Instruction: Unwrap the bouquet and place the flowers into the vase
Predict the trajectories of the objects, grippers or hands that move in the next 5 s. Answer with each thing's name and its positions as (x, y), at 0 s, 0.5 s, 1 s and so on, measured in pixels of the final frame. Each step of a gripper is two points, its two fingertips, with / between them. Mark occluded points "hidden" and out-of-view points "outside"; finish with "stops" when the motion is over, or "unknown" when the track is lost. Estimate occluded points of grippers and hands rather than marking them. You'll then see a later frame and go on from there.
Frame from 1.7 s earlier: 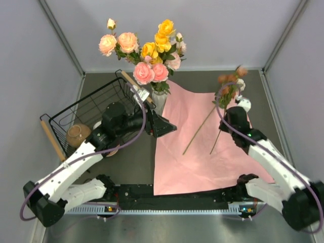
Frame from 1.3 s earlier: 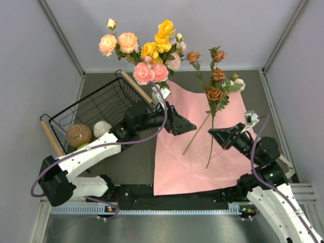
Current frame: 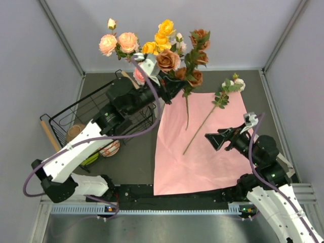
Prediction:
brown rose stem: (188, 67) (178, 49) (172, 38) (173, 39) (174, 51) (171, 60) (169, 67) (164, 76) (162, 82) stops
peach rose stem: (126, 52) (126, 52) (126, 52) (126, 52) (125, 51) (125, 48) (126, 47) (127, 43) (129, 41) stops
yellow rose stem: (160, 52) (160, 52) (160, 52) (160, 52) (160, 53) (160, 53) (160, 55) (159, 58) stops
pink rose stem: (152, 78) (152, 78) (152, 78) (152, 78) (150, 77) (146, 75) (144, 73) (142, 72) stops
robot's left gripper: (188, 80)/(188, 80) (166, 47)/(166, 47) (169, 48)/(169, 48) (168, 45)/(168, 45) (167, 60)/(167, 60) (165, 71)/(165, 71) (164, 78)/(164, 78) (148, 83)/(163, 87) (151, 94)/(167, 98) (132, 101)/(147, 109) (133, 106)/(148, 113)
robot's right gripper: (206, 134)/(218, 130) (207, 132)/(220, 130) (206, 132)/(219, 130) (206, 132)/(219, 130) (206, 132)/(218, 130) (203, 132)/(216, 133) (202, 133)/(215, 135) (204, 122)/(217, 129) (203, 112)/(211, 116) (207, 112)/(212, 114) (211, 114)/(211, 114)

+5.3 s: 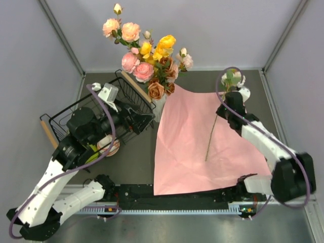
white rose stem: (224, 102) (222, 96) (218, 96) (218, 94) (149, 75) (97, 55) (100, 38) (92, 32) (89, 32) (111, 30) (125, 35)
robot's left gripper: (141, 106)/(155, 114) (188, 118)/(195, 126) (217, 101)/(227, 106) (225, 110)/(226, 111) (187, 96)/(187, 96) (105, 71)/(105, 71) (125, 51)/(125, 51) (118, 46)/(118, 46) (118, 48)/(118, 48) (133, 47)/(133, 47) (133, 44)/(133, 44)
robot's right gripper: (219, 109)/(220, 109) (227, 116)/(227, 116) (224, 128)/(224, 127) (224, 129)/(224, 129) (226, 127)/(240, 123) (223, 122)/(236, 121) stops

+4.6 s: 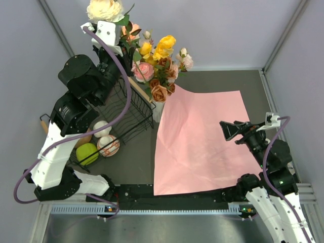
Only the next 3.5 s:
white rose stem: (117, 29) (128, 37) (138, 45) (149, 53) (147, 59) (147, 63) (152, 67) (157, 71)
robot's left gripper: (133, 45)/(133, 45) (135, 45)/(135, 45) (148, 58)/(148, 58) (154, 72)/(154, 72) (153, 77)/(153, 77) (155, 80)/(155, 80) (150, 83)/(155, 84) (142, 87)/(157, 90)

